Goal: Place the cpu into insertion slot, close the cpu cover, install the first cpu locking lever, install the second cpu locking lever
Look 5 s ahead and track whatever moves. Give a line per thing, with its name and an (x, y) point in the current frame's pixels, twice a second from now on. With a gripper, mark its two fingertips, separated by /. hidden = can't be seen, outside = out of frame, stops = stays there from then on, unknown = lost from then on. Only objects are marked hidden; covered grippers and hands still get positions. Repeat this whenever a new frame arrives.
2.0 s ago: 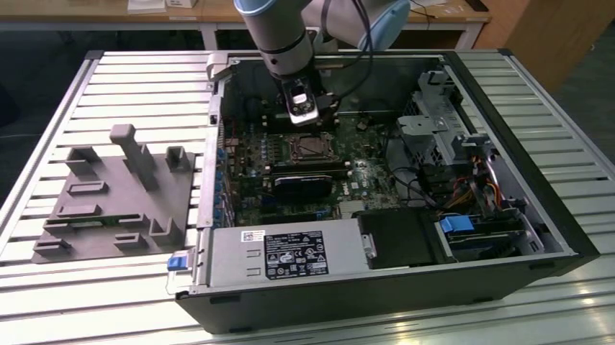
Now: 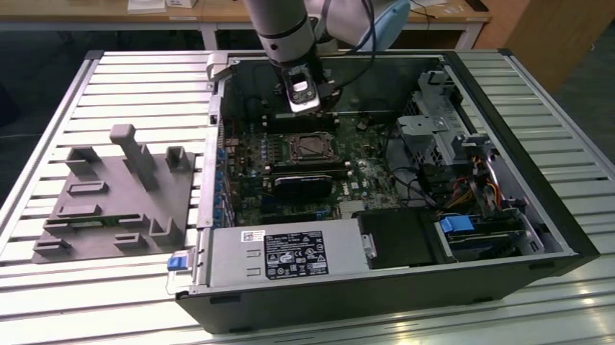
gripper: (318, 126)/(318, 126) (314, 128)/(314, 128) (310, 130)/(309, 130) (309, 131)/(309, 131) (309, 134)/(309, 134) (310, 140)/(310, 140) (311, 144)/(311, 144) (311, 144)/(311, 144) (311, 143)/(311, 143) (312, 139)/(312, 139) (312, 137)/(312, 137)

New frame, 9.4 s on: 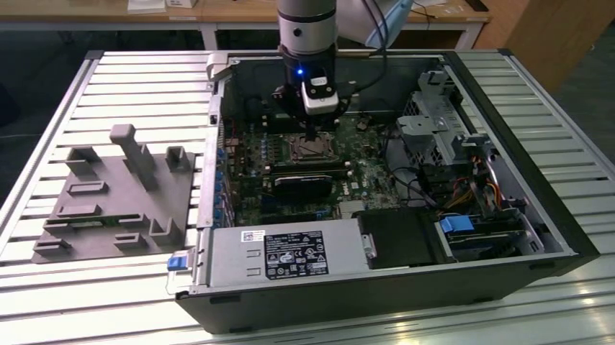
gripper: (313, 142)/(313, 142) (314, 145)/(314, 145) (314, 148)/(314, 148) (315, 150)/(315, 150) (315, 151)/(315, 151) (315, 151)/(315, 151) (314, 153)/(314, 153) (313, 154)/(313, 154) (313, 155)/(312, 155) stops

